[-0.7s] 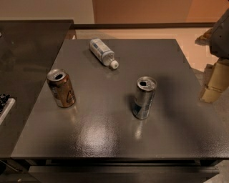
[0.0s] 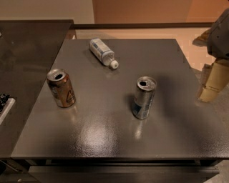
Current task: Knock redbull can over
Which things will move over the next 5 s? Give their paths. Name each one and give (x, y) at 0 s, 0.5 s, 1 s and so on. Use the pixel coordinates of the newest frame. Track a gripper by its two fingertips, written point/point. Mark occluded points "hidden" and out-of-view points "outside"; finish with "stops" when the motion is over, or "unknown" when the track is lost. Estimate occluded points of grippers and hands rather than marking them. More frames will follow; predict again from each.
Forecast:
silver and blue Red Bull can: (144, 98) (144, 98) (144, 98) (144, 98) (144, 98) (144, 98) (144, 97) (145, 94) (149, 87) (157, 80) (164, 81)
robot gripper: (200, 103)/(193, 43) (189, 109)/(183, 52) (179, 116)/(172, 61) (170, 122)/(162, 67) (161, 128)/(151, 73) (152, 122)/(143, 73) (143, 111)/(141, 79) (138, 101)/(142, 80) (142, 91)/(147, 73) (148, 85)/(153, 67) (154, 87)/(157, 69)

